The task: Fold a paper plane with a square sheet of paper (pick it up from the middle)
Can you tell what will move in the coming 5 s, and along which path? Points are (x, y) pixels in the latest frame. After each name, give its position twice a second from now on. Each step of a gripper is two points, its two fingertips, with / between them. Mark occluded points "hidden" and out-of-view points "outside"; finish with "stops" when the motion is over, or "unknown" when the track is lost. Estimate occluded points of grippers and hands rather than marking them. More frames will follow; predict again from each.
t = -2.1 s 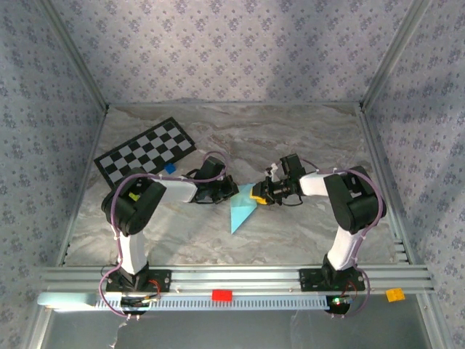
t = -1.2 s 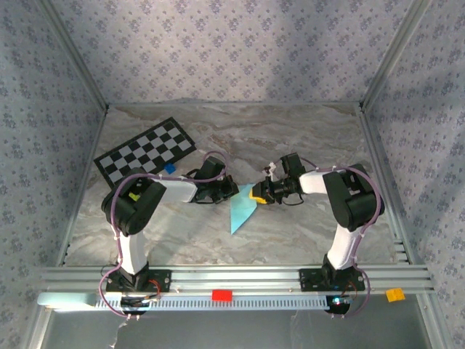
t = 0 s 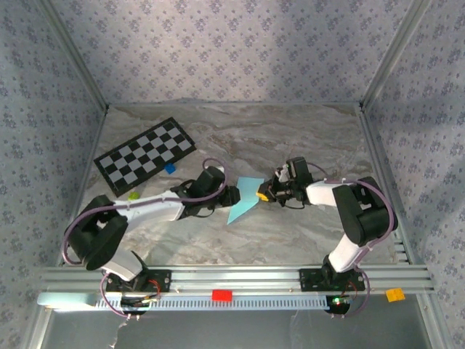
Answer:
robot's left gripper: (230, 196)/(238, 195) (227, 198)/(236, 198) (227, 200)/(237, 201) (236, 207)/(247, 211) (238, 209)/(248, 214) (236, 208)/(245, 214) (236, 206)/(243, 211) (236, 207)/(240, 210) (239, 209)/(240, 209) (243, 209)/(244, 210) (246, 210)/(246, 211)
robot's right gripper: (256, 193)/(256, 193) (256, 193)/(256, 193) (257, 193)/(257, 193) (258, 192)/(258, 192) (258, 192)/(258, 192) (258, 192)/(258, 192) (258, 192)/(258, 192) (258, 192)/(258, 192) (258, 192)/(260, 194) (274, 186)/(279, 192) (282, 188)/(287, 193)

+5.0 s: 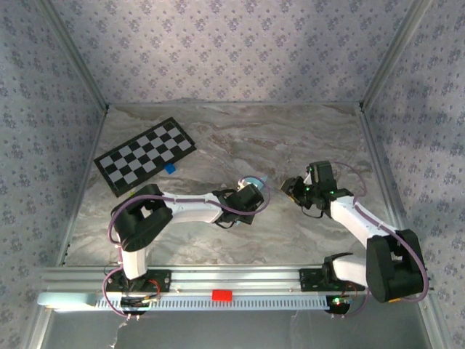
robot's right gripper: (282, 188)/(287, 193) (283, 191)/(288, 195) (277, 191)/(280, 195) (268, 196)/(270, 198) (259, 197)/(260, 198) (250, 196)/(252, 197) (252, 197)/(253, 198) stops

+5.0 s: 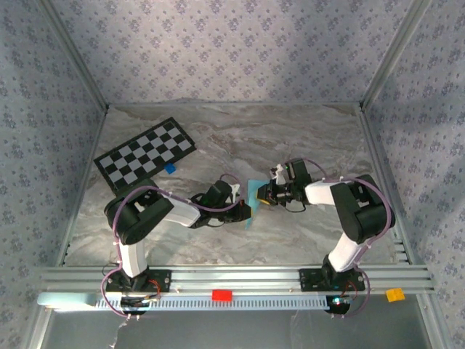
robot's left gripper: (252, 214)/(252, 214) (252, 214)/(252, 214) (252, 215)/(253, 214) (248, 216)/(251, 215) (251, 213)/(252, 213) (251, 216)/(251, 216) (251, 217)/(251, 217) (250, 221)/(250, 221) (249, 223)/(249, 223) (249, 224)/(250, 224) (249, 227)/(249, 227)

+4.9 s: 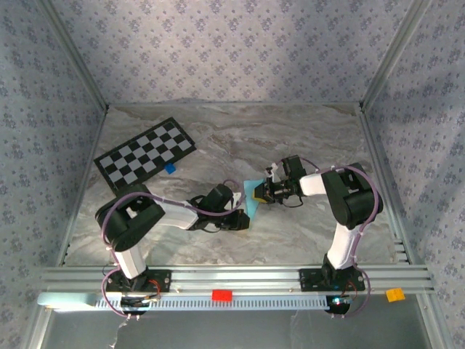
robot's left gripper: (249, 226)/(250, 226) (248, 230)/(248, 230) (240, 230)/(243, 230) (259, 205)/(259, 205) (260, 210)/(260, 210) (258, 221)/(258, 221) (256, 224)/(256, 224) (254, 228)/(254, 228) (259, 206)/(259, 206) (254, 213)/(254, 213) (252, 220)/(252, 220)
robot's right gripper: (252, 197)/(253, 198) (252, 197)/(253, 198) (252, 197)/(253, 198) (252, 197)/(253, 198) (252, 197)/(253, 198) (252, 197)/(253, 198) (252, 197)/(253, 198) (252, 197)/(253, 198) (252, 197)/(253, 198) (252, 197)/(253, 198) (258, 189)/(260, 190)

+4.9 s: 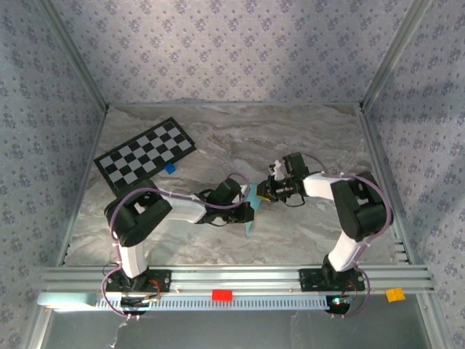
robot's left gripper: (253, 218)/(253, 218) (250, 222)/(250, 222) (250, 222)/(250, 222) (249, 222)/(249, 222) (249, 222)/(249, 222) (249, 222)/(249, 222) (249, 222)/(249, 222) (249, 222)/(249, 222) (249, 223)/(250, 223) (249, 232)/(250, 232) (248, 237)/(249, 237)
robot's right gripper: (255, 194)/(257, 195) (256, 203)/(257, 203) (254, 208)/(255, 208) (257, 198)/(258, 199) (257, 199)/(258, 199) (270, 182)/(271, 182) (255, 194)/(255, 195) (250, 199)/(251, 199) (254, 203)/(255, 203) stops

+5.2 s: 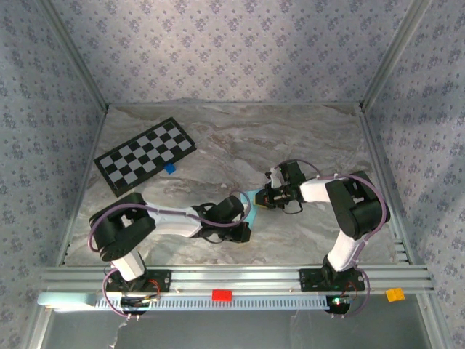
robot's left gripper: (248, 239)/(249, 239) (244, 244)/(244, 244) (234, 221)/(235, 221) (250, 214)/(250, 214) (250, 221)/(250, 221) (251, 221)/(251, 221) (248, 216)/(250, 216) (235, 204)/(240, 203) (236, 211)/(242, 210) (239, 213)/(245, 211) (239, 213)/(245, 211)
robot's right gripper: (255, 203)/(255, 203) (255, 203)/(255, 203) (254, 202)/(254, 202) (254, 201)/(254, 201) (255, 191)/(256, 192) (263, 189)/(264, 190) (268, 184)/(270, 185) (266, 200)/(269, 201) (263, 205)/(266, 206) (262, 206)/(264, 207) (260, 208)/(262, 209)

